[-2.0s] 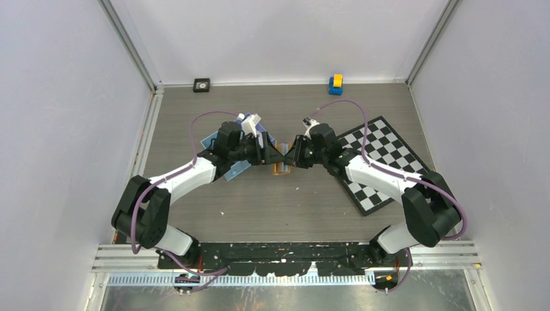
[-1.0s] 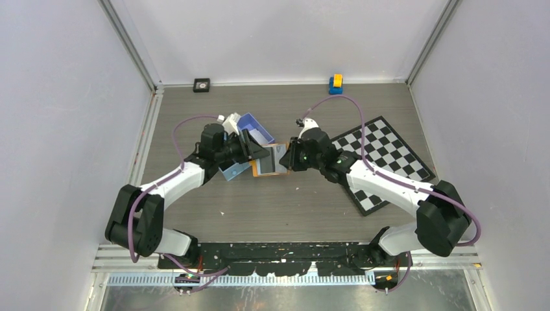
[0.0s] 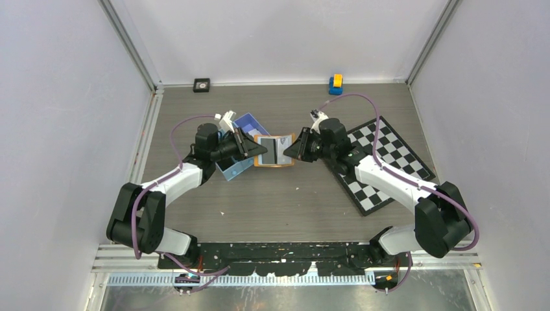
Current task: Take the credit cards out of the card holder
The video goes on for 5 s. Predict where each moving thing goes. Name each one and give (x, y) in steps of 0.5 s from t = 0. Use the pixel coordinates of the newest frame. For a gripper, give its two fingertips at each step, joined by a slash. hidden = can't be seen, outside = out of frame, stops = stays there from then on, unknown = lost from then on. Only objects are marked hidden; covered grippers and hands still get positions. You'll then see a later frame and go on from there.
black credit card: (269, 151) (268, 151) (270, 150) (272, 146) (272, 144) (272, 145) (273, 144) (276, 143) (275, 142) (275, 141) (279, 139)
white credit card: (284, 150) (285, 151) (289, 150) (291, 146) (292, 144) (293, 145) (293, 144) (291, 143) (291, 142) stops
robot's left gripper: (265, 150)/(266, 149) (264, 149)/(265, 148) (267, 148)/(268, 148) (269, 144)/(270, 144) (269, 142)/(270, 142) (270, 143)/(270, 142) (270, 142)/(270, 142) (266, 141)/(266, 140) (266, 140)/(266, 139) (267, 139)/(266, 138) (261, 139)/(261, 138)
robot's right gripper: (285, 153)/(287, 153) (295, 146)/(303, 148) (282, 153)/(286, 154) (279, 147)/(282, 148) (277, 146)/(278, 147) (278, 146)/(278, 146) (279, 146)/(279, 146) (284, 143)/(284, 143) (280, 142)/(282, 144) (280, 143)/(280, 143) (288, 139)/(288, 139)

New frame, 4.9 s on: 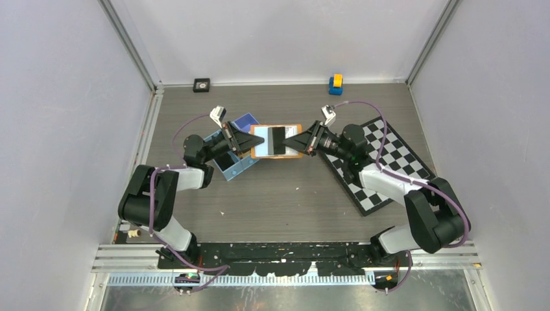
orange card holder: (276, 141) (262, 141) (231, 137) (207, 141) (206, 142) (208, 142) (220, 140) (240, 137) (252, 140) (264, 143) (264, 142)
black credit card: (277, 141) (284, 137) (280, 140) (254, 142) (246, 140) (245, 148) (243, 151) (243, 152) hidden hidden hidden
white credit card: (290, 141) (274, 140) (241, 133) (215, 135) (214, 136) (216, 136) (229, 135) (250, 134) (264, 138) (275, 141) (276, 141)
robot's left gripper: (263, 139)/(263, 138) (253, 139)/(253, 139) (219, 136)/(220, 136) (200, 144)/(201, 143) (200, 145)/(202, 144) (202, 145)/(203, 144) (210, 145)/(212, 144) (231, 137)/(231, 136) (247, 142)/(248, 143) (252, 142)/(252, 143) (252, 141)/(253, 140)
robot's right gripper: (284, 141)/(284, 141) (291, 139)/(291, 139) (285, 138)/(285, 138) (258, 141)/(258, 141) (247, 138)/(247, 138) (246, 147)/(250, 146) (269, 144)/(280, 143) (275, 159)/(290, 156) (275, 150)/(287, 146) (281, 143)/(290, 143) (281, 145)/(281, 145)

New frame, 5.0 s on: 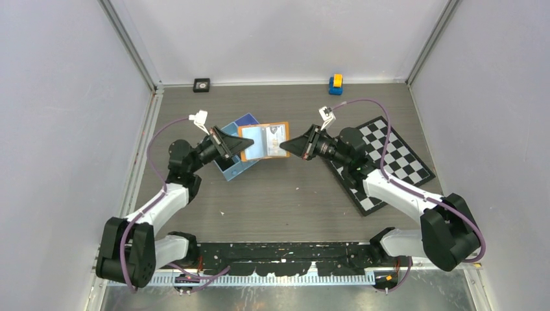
orange card holder: (264, 142) (270, 145) (267, 145) (264, 144) (263, 141) (262, 138) (261, 137) (262, 139) (273, 139) (293, 138) (316, 134)
white credit card: (276, 141) (282, 144) (278, 144) (275, 143) (275, 141) (274, 137) (273, 136) (274, 138) (267, 138) (260, 135) (251, 136)
robot's left gripper: (252, 140)/(253, 140) (231, 143)/(238, 140) (265, 149)/(265, 149) (267, 150)/(269, 150) (267, 150)/(269, 149) (267, 143)/(267, 143) (268, 142)/(268, 142) (266, 143)/(266, 143) (261, 142)/(261, 142) (255, 141)/(255, 141) (245, 140)/(246, 140)
robot's right gripper: (281, 145)/(281, 145) (287, 150)/(287, 150) (283, 149)/(283, 149) (280, 148)/(281, 148) (280, 148)/(280, 148) (279, 143)/(279, 143) (278, 142)/(279, 142) (280, 143)/(281, 143) (289, 141)/(289, 142) (307, 140)/(307, 140) (327, 139)/(327, 139)

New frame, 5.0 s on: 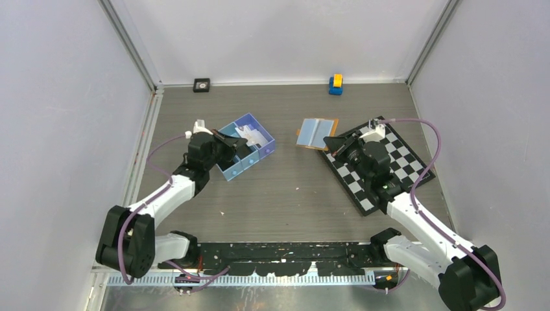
orange card holder: (317, 134) (319, 134) (320, 135) (316, 136) (301, 124) (298, 119) (306, 119) (307, 120) (307, 120) (288, 132) (283, 136)
black credit card: (242, 150) (242, 150) (242, 150) (242, 150) (242, 150) (242, 150) (245, 149) (254, 143) (258, 141) hidden hidden
white credit card: (250, 136) (254, 136) (257, 135) (257, 136) (257, 136) (257, 136) (259, 134) (268, 129) (273, 127) hidden hidden
blue compartment tray: (240, 147) (240, 147) (240, 147) (240, 147) (240, 147) (240, 147) (242, 145) (251, 140) (255, 137) stops
robot's left gripper: (245, 140)/(246, 140) (249, 135)/(249, 135) (255, 127)/(257, 125) (244, 130)/(256, 116) (239, 138)/(247, 130) (211, 140)/(225, 128) (191, 163)/(192, 162) (222, 156)/(222, 156) (221, 147)/(222, 146) (257, 142)/(270, 137) (273, 138)/(276, 135)
robot's right gripper: (327, 139)/(327, 139) (330, 140)/(330, 140) (330, 140)/(330, 140) (326, 143)/(326, 143) (308, 124)/(308, 124) (307, 122)/(308, 122) (316, 123)/(316, 124) (316, 125)/(317, 125) (316, 124)/(317, 124) (300, 133)/(300, 133) (297, 138)/(298, 138)

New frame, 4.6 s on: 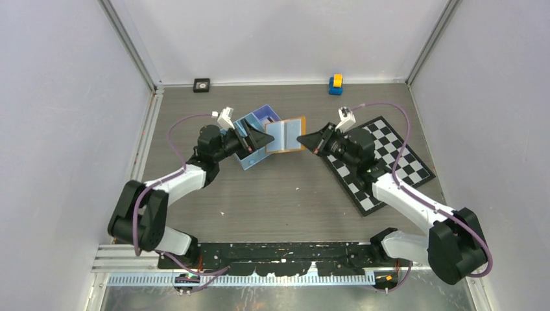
orange card holder: (284, 135) (282, 136) (280, 137) (276, 138) (276, 137) (278, 137) (280, 137) (280, 139) (277, 141) stops
robot's left gripper: (261, 143)/(273, 137) (273, 136)/(274, 135) (268, 132)/(268, 132) (262, 137)/(262, 137) (261, 136)/(262, 136) (263, 136)/(264, 136) (268, 137)/(270, 137) (270, 138)/(279, 138) (272, 145)/(285, 143) stops
robot's right gripper: (300, 138)/(300, 138) (299, 137)/(299, 137) (298, 139)/(304, 140) (300, 138)/(306, 138) (297, 140)/(303, 140) (296, 142)/(299, 143) (293, 145)/(294, 145) (293, 145)/(293, 145) (291, 146)/(291, 146) stops

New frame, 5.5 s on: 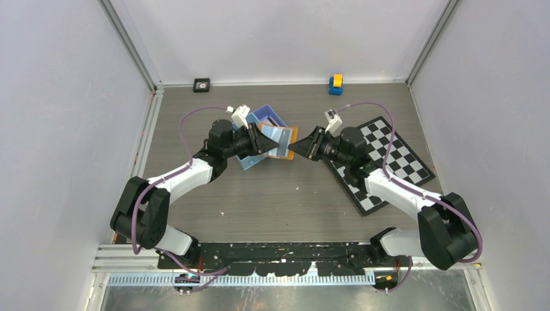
robot's left gripper: (276, 144)/(278, 144) (276, 144)/(278, 144) (277, 142)/(278, 142) (250, 140)/(265, 135) (260, 143)/(272, 139) (271, 140)/(272, 139) (264, 137)/(265, 137) (265, 139)/(267, 139) stops

